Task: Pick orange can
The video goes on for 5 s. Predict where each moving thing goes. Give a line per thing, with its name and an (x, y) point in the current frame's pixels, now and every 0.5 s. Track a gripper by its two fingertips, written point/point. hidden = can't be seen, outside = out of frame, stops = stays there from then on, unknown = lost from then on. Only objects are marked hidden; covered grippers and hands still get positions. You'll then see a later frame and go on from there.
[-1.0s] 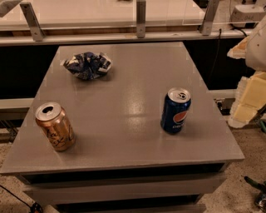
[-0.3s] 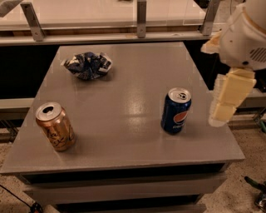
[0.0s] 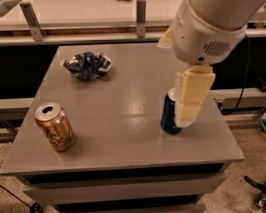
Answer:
robot gripper: (183, 124)/(160, 45) (145, 131)/(111, 44) (139, 129)/(105, 39) (126, 124)/(95, 38) (96, 111)/(74, 45) (82, 115)/(60, 60) (78, 122)/(52, 72) (74, 129)/(45, 84) (65, 134)/(37, 97) (51, 133)/(33, 112) (47, 132)/(29, 113)

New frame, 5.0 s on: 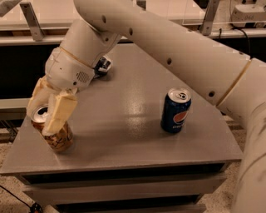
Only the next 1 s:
orange soda can: (52, 128) (54, 102) (56, 76)
robot gripper: (47, 132)/(29, 113) (50, 106)/(31, 85) (52, 80)/(33, 57)

